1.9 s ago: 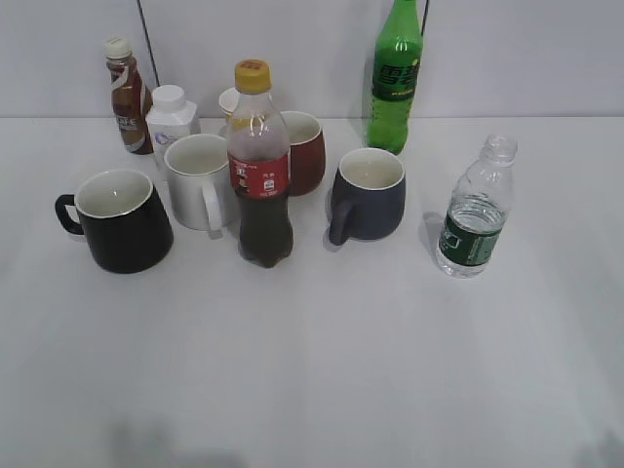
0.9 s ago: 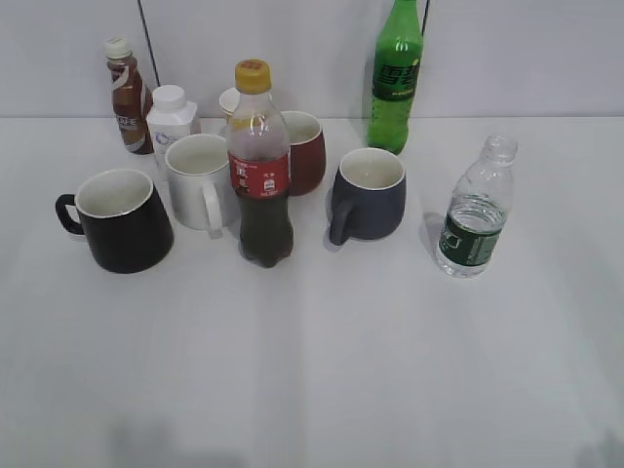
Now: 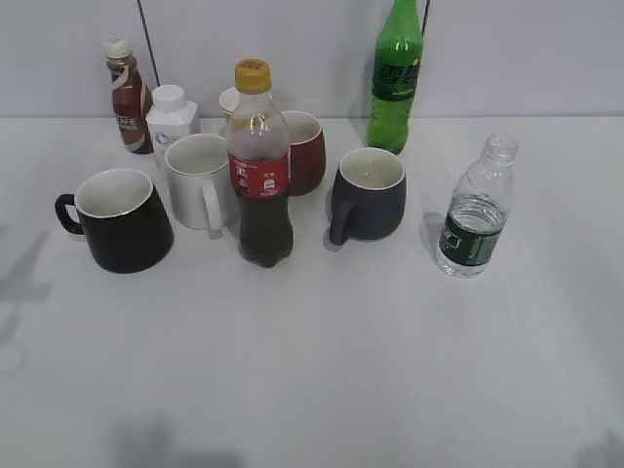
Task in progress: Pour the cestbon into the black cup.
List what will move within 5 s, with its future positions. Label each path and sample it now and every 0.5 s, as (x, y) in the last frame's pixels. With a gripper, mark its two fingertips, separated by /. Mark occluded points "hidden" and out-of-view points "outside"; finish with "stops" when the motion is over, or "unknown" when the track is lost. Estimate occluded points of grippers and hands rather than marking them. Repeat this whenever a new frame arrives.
black mug: (119, 220) (119, 220) (119, 220) (120, 220) (122, 219) (120, 221) (119, 223) (117, 224) (149, 219) (207, 252) (288, 257)
clear Cestbon water bottle with green label: (476, 209) (476, 209) (476, 209) (476, 209) (476, 209) (476, 209) (476, 209) (476, 209) (476, 207) (465, 203) (430, 182)
robot's left gripper: outside outside/(5, 167) (21, 228)/(59, 236) (46, 214)/(79, 222) (72, 207)/(78, 208) (47, 202)/(52, 203) (33, 195)/(38, 197) (62, 188)/(66, 189) (101, 169)/(106, 170) (150, 209)/(155, 211) (247, 204)/(251, 207)
robot's right gripper: outside outside outside outside outside outside (579, 170)/outside (483, 285)/(537, 270) (445, 218)/(492, 202) (437, 217)/(472, 199) (394, 197)/(424, 151)

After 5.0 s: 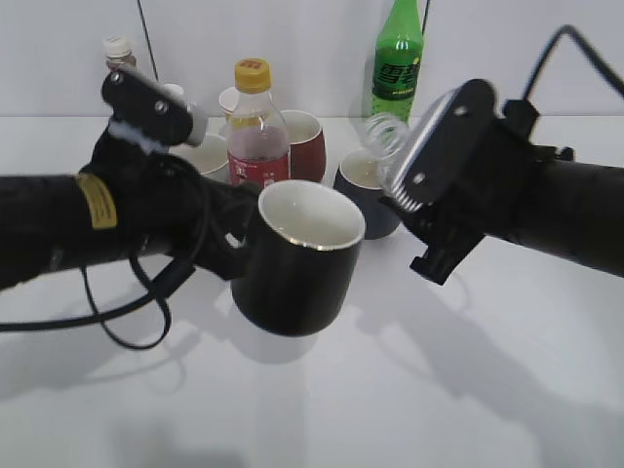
black mug: (294, 256) (302, 261) (304, 261) (307, 257) (305, 246) (264, 209) (109, 142) (85, 205) (98, 175) (106, 187) (106, 188)
clear Cestbon water bottle with green label: (427, 180) (406, 158) (406, 127) (410, 119) (412, 129) (435, 136) (525, 121) (501, 157) (487, 161) (481, 176) (479, 176)
robot's left gripper: (248, 201)/(252, 204) (259, 205)/(263, 208) (260, 206)/(264, 209) (262, 202)/(266, 205) (266, 194)/(270, 197) (218, 160)/(223, 163) (45, 113)/(50, 114) (24, 193)/(29, 193) (47, 160)/(52, 160) (57, 169)/(63, 169) (52, 175)/(69, 175)
robot's right gripper: (391, 197)/(419, 150) (378, 170)/(389, 112) (391, 135)/(393, 76) (401, 130)/(403, 72) (395, 147)/(406, 89) (401, 145)/(445, 106) (482, 125)/(529, 109) (469, 154)/(512, 145) (459, 156)/(499, 148) (456, 174)/(495, 167) (452, 175)/(491, 168)

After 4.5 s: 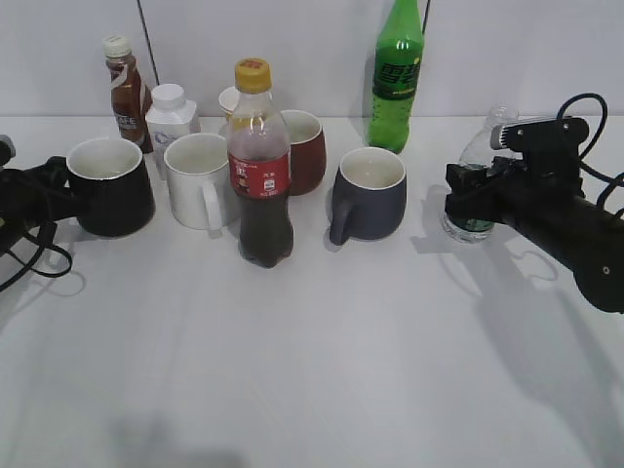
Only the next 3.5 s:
robot's left gripper: (57, 169)/(63, 169) (52, 174)/(69, 174) (47, 197)/(68, 197) (8, 144)/(34, 145) outside outside stops
robot's right gripper: (456, 174)/(495, 167) (452, 175)/(491, 168) (447, 180)/(495, 171) (469, 108)/(527, 98) (611, 27)/outside outside stops

